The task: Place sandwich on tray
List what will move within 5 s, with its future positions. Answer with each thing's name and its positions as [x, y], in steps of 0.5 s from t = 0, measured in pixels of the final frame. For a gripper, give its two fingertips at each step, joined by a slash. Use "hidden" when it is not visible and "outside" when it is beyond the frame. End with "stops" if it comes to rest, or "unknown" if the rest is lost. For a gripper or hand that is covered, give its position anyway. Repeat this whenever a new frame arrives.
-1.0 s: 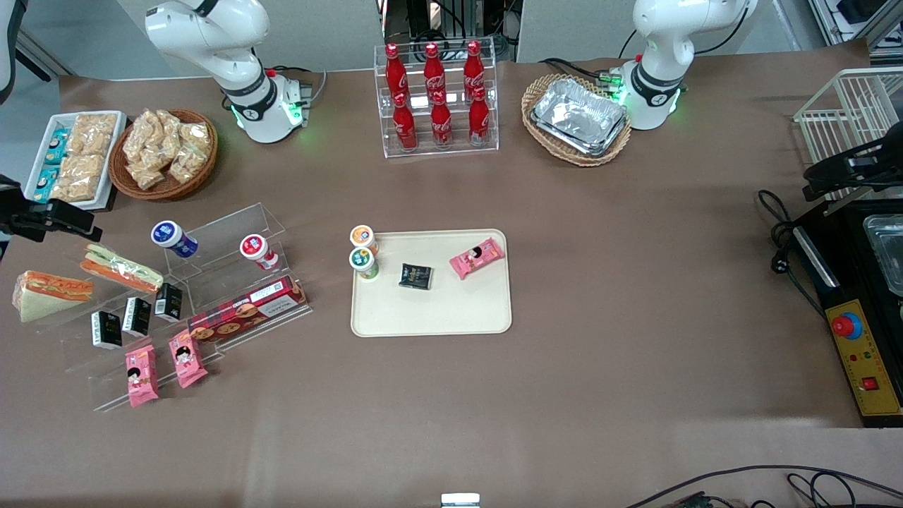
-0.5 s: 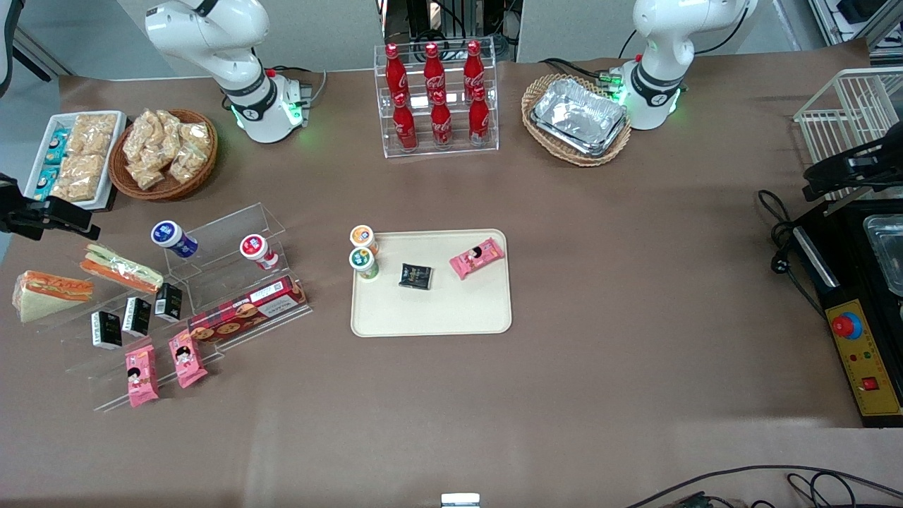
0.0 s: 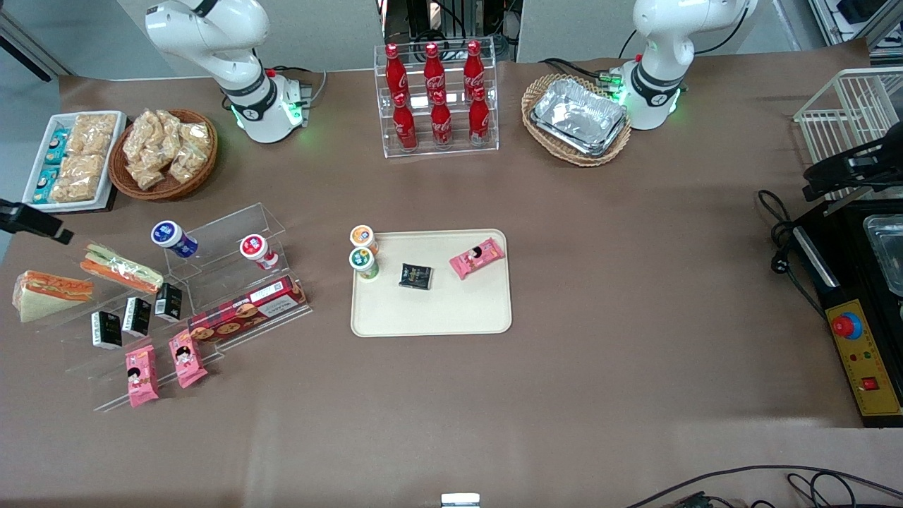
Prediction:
wrapped triangular sandwich: [51, 294] [51, 294] [51, 294] [51, 294] [51, 294] [51, 294] [51, 292] [45, 293] [29, 284] [26, 270] [106, 279]
black robot gripper: [72, 237]/[63, 227] [35, 266]/[27, 260] [13, 287]/[5, 279] [8, 296]/[0, 272] [19, 303]/[9, 263] [45, 303]/[38, 265] [47, 298]/[38, 268] [41, 294]/[33, 270] [24, 286]/[16, 264] outside outside

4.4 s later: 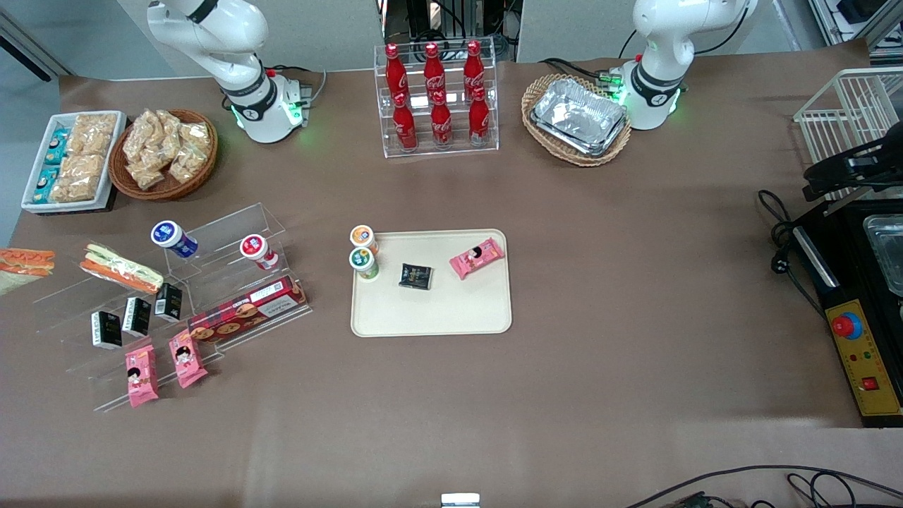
wrapped triangular sandwich: [14, 268] [93, 278] [173, 287] [246, 297] [308, 308] [370, 319] [405, 319] [421, 312] stops
black robot gripper: outside outside outside [234, 303]/[231, 279] [303, 316]/[301, 292] [371, 329]/[372, 305] [409, 328]/[410, 305] [426, 321]/[427, 299] [428, 322]/[429, 297] [418, 332]/[421, 303] [358, 328]/[359, 307]

